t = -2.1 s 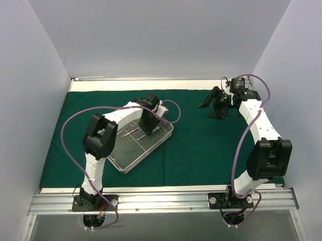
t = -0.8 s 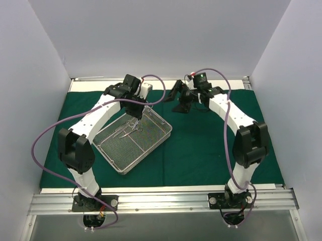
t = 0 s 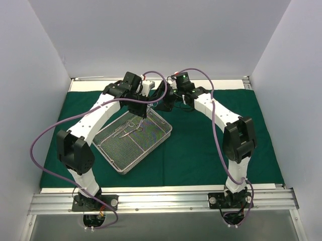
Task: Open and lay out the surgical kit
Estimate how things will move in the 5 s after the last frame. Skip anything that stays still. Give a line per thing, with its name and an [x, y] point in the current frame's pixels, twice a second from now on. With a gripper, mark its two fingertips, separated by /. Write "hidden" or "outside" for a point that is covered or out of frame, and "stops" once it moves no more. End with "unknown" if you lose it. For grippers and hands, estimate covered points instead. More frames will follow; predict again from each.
steel surgical scissors: [147, 114] [156, 112] [176, 105] [199, 101] [211, 101] [211, 103] [211, 105] stops
left gripper: [144, 117]/[146, 118] [133, 113]/[141, 114] [120, 111]/[134, 112] [117, 112]/[133, 112] [115, 113]/[133, 112] [115, 114]/[133, 113] [116, 115]/[134, 113] [116, 116]/[134, 114] [117, 120]/[134, 119] [121, 125]/[135, 125] [125, 130]/[135, 132]
right gripper: [150, 100]/[155, 108] [162, 101]/[164, 106] [183, 99]/[184, 101] [206, 97]/[207, 99] [218, 98]/[219, 100] [218, 101]/[218, 103] [218, 100]/[219, 106] [220, 100]/[225, 111] [226, 105]/[236, 117] [223, 109]/[234, 120] [217, 112]/[226, 122]

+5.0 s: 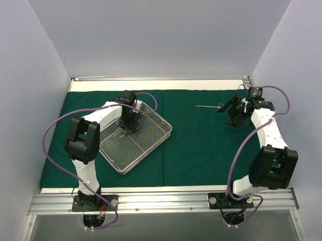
left gripper: [125, 131]/[135, 132] [125, 133]/[131, 134] [125, 133]/[127, 134] [126, 130]/[128, 130] [125, 127]/[130, 128] [124, 125]/[132, 127] [123, 133]/[132, 136] [123, 139]/[131, 142] [125, 142]/[129, 144] [127, 142]/[129, 143] [128, 142]/[130, 143]
right gripper: [216, 112]/[226, 123] [214, 112]/[224, 122] [210, 110]/[220, 121] [201, 107]/[211, 116] [184, 104]/[194, 113] [165, 101]/[175, 110] [174, 101]/[184, 111] stops

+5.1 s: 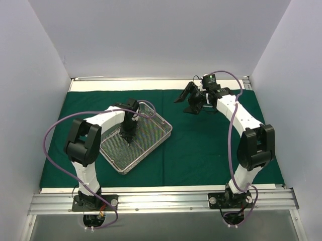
steel surgical scissors: [133, 135] [134, 125] [137, 118] [137, 117] [138, 117] [152, 110] [185, 100] [207, 109] [211, 113] [215, 116] [215, 116]
left gripper: [128, 142]/[130, 143] [130, 136]/[132, 137] [133, 130]/[135, 131] [133, 131]/[135, 131] [132, 130]/[136, 131] [125, 127]/[135, 127] [115, 123]/[132, 123] [115, 127]/[132, 126] stops
right gripper: [174, 102]/[184, 111] [167, 101]/[177, 110] [151, 106]/[156, 116] [141, 105]/[147, 115] [138, 110]/[142, 118] [153, 105]/[154, 108] [190, 94]/[191, 97] [213, 106]/[213, 109] [217, 111]/[218, 113] [220, 114]/[220, 116] [220, 115]/[220, 117]

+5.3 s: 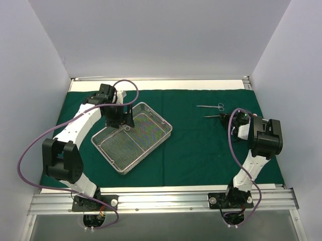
left gripper: [116, 128]/[134, 127] [117, 128]/[134, 128] [116, 129]/[134, 128] [116, 129]/[133, 127] [112, 127]/[129, 127] [112, 127]/[127, 129] [116, 129]/[129, 132] [118, 130]/[131, 134] [126, 125]/[135, 129] [126, 126]/[132, 128] [127, 127]/[131, 128]
right gripper: [219, 115]/[220, 117] [220, 109]/[222, 120] [220, 108]/[223, 120] [220, 110]/[224, 122] [221, 107]/[228, 119] [215, 105]/[225, 116] [207, 108]/[218, 116] [207, 108]/[217, 117] [206, 109]/[216, 118] stops

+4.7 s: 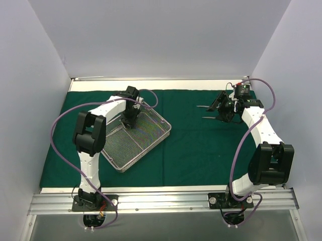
steel ring-handled clamp: [119, 131] [119, 131] [122, 129] [128, 126] [137, 133] [137, 133] [136, 132] [135, 132] [134, 130] [134, 129] [136, 125]
left gripper: [126, 127]/[131, 128] [128, 127]/[131, 128] [130, 124]/[132, 125] [133, 121]/[135, 122] [131, 120]/[137, 121] [126, 128]/[137, 131] [129, 132]/[137, 135] [131, 133]/[134, 135] [131, 133]/[133, 134] [131, 132]/[133, 133] [133, 129]/[135, 130]
right gripper: [206, 110]/[216, 118] [206, 111]/[216, 119] [202, 110]/[212, 118] [191, 107]/[201, 113] [172, 106]/[182, 111] [177, 108]/[186, 113] [183, 108]/[193, 113] [184, 110]/[194, 115] [184, 110]/[194, 115] [181, 108]/[191, 113] [173, 106]/[181, 112]

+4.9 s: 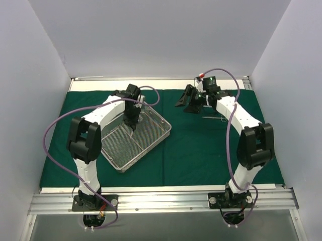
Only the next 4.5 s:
steel ring-handled clamp: [136, 126] [139, 122] [143, 119] [145, 119] [145, 118] [175, 108] [205, 117] [213, 122] [216, 127] [216, 130]
left gripper: [132, 130]/[134, 131] [137, 125]/[139, 126] [141, 122]/[143, 122] [143, 122]/[145, 122] [142, 120]/[145, 120] [121, 111]/[136, 111] [117, 113]/[134, 113] [117, 114]/[134, 113] stops
right gripper: [175, 106]/[184, 111] [161, 106]/[168, 112] [149, 107]/[156, 112] [148, 107]/[153, 112] [147, 107]/[149, 109] [181, 99]/[182, 102] [213, 111]/[214, 114] [221, 118]/[222, 121] [223, 124]/[224, 126] [223, 128]/[224, 130]

